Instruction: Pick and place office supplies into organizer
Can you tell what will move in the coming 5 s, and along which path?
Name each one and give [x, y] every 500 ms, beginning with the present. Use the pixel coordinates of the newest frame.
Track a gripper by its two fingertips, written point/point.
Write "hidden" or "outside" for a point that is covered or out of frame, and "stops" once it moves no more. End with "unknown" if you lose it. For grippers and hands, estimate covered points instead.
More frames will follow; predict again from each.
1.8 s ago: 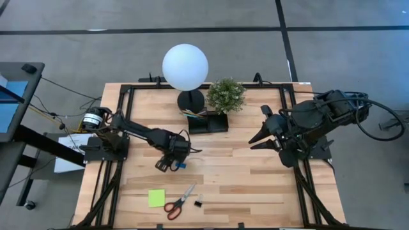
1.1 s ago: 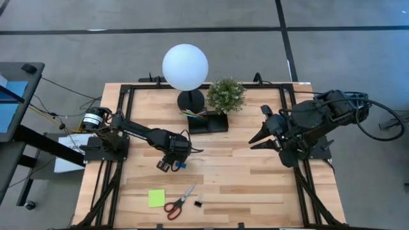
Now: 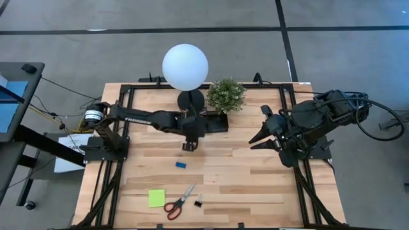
robot's left gripper: [200, 131]/[200, 136] [202, 126]/[202, 132] [201, 124]/[201, 131] [200, 156]/[198, 163] [195, 201]/[199, 207] [196, 212]/[202, 216] [193, 204]/[199, 208] [195, 203]/[202, 207] [199, 202]/[206, 207] [198, 203]/[207, 207] [197, 205]/[206, 208]
robot's right gripper: [251, 148]/[249, 144] [250, 148]/[249, 144] [251, 148]/[249, 144] [253, 148]/[251, 144] [253, 144]/[251, 140] [253, 140]/[252, 136] stops

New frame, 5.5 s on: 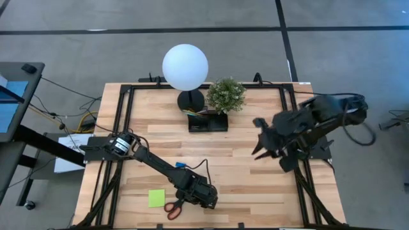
robot's left gripper: [194, 202]/[202, 205] [197, 201]/[204, 204] [200, 200]/[207, 203] [201, 198]/[210, 201] [200, 198]/[209, 200] [198, 200]/[206, 202] [194, 195]/[200, 198] [206, 185]/[212, 188] [216, 203]/[221, 207] [211, 204]/[217, 208] [207, 203]/[212, 207]
robot's right gripper: [254, 158]/[251, 154] [247, 193]/[245, 191] [235, 187]/[235, 184] [228, 190]/[228, 189] [217, 206]/[217, 206] [226, 206]/[226, 206] [237, 180]/[237, 180] [240, 179]/[240, 179] [247, 159]/[247, 159] [250, 151]/[250, 151] [250, 148]/[250, 148]

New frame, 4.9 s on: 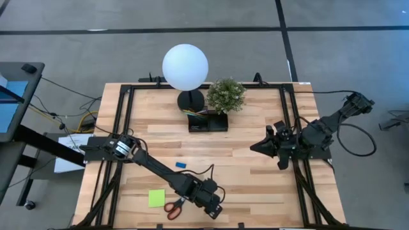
robot's left gripper: [208, 204]/[213, 209] [212, 206]/[217, 211] [209, 205]/[210, 206] [202, 190]/[202, 190] [207, 187]/[207, 187] [199, 193]/[203, 195] [195, 183]/[203, 188] stops

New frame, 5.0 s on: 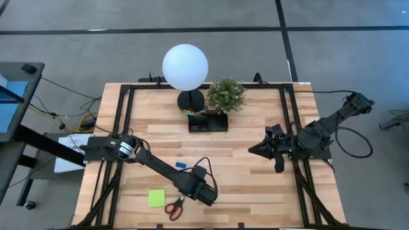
robot's left gripper: [194, 185]/[201, 189] [191, 185]/[198, 189] [194, 174]/[200, 179] [191, 167]/[196, 173] [187, 165]/[195, 174] [189, 167]/[197, 176] [194, 168]/[199, 174] [197, 169]/[200, 173] [202, 145]/[206, 148] [198, 119]/[200, 123] [204, 116]/[208, 124]

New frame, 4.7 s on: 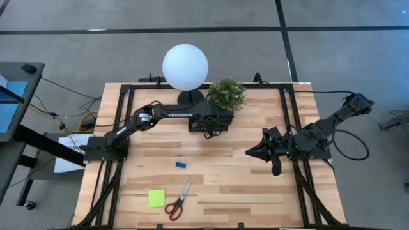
red-handled scissors: [178, 203] [178, 203] [178, 203] [178, 203] [178, 203] [178, 203] [178, 203] [178, 203] hidden hidden [211, 140]
robot's left gripper: [199, 116]/[202, 123] [205, 124]/[209, 132] [203, 147]/[206, 153] [194, 179]/[196, 186] [185, 187]/[188, 192] [159, 203]/[163, 207] [169, 201]/[171, 206] [167, 202]/[169, 207] [167, 201]/[169, 205] [184, 188]/[184, 189] [209, 151]/[209, 151]
robot's right gripper: [245, 153]/[245, 153] [245, 153]/[245, 153] [245, 153]/[245, 153] [245, 153]/[245, 153] [247, 152]/[247, 152] [247, 152]/[247, 152] [249, 154]/[249, 154] [249, 157]/[249, 157] [249, 157]/[249, 156] [250, 155]/[250, 155] [254, 156]/[254, 156]

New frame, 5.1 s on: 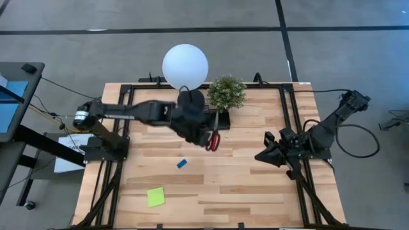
red-handled scissors: [213, 134] [203, 126] [201, 123] [201, 120] [202, 114] [207, 112] [213, 118] [216, 118] [219, 119] [221, 119] [222, 119]
robot's left gripper: [209, 145]/[209, 145] [199, 134]/[199, 134] [196, 132]/[197, 132] [195, 127]/[196, 126] [194, 120]/[195, 120] [205, 117]/[205, 117] [211, 125]/[211, 125] [222, 114]/[222, 114] [235, 104]/[235, 104] [222, 106]/[222, 106] [202, 95]/[202, 95]
robot's right gripper: [255, 158]/[255, 158] [261, 167]/[261, 167] [261, 167]/[261, 167] [261, 167]/[261, 167] [261, 167]/[261, 167] [259, 167]/[259, 167] [259, 167]/[259, 167] [259, 167]/[259, 167] [263, 163]/[263, 163] [274, 134]/[274, 134] [256, 123]/[256, 121]

